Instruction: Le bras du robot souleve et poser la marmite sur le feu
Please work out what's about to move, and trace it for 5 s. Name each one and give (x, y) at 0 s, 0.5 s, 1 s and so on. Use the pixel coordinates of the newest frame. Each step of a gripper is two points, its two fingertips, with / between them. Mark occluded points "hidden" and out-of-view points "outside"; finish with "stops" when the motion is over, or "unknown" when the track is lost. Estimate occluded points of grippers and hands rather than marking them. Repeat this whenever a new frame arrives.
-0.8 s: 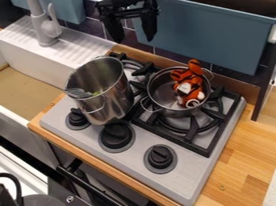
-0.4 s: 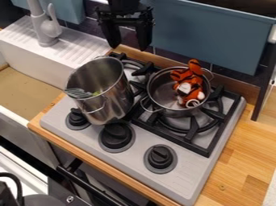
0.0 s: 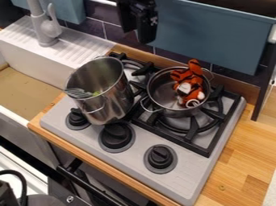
tall steel pot: (100, 90) (100, 90) (100, 90) (100, 90) (101, 91) (98, 96) (101, 93) (105, 83) (108, 71) (110, 62) (110, 62)
green-handled slotted spatula: (89, 94) (89, 94) (89, 94) (90, 94) (91, 94) (86, 100) (92, 98) (98, 88) (104, 77) (110, 69) (110, 69)
black robot gripper: (126, 32)/(144, 43) (103, 32)/(111, 43) (90, 42)/(90, 54) (92, 63)/(90, 78) (97, 72)/(95, 87) (97, 72)/(96, 82) (98, 67)/(98, 72) (100, 56)/(100, 59) (102, 45)/(102, 48) (104, 35)/(104, 39) (101, 26)/(103, 36)

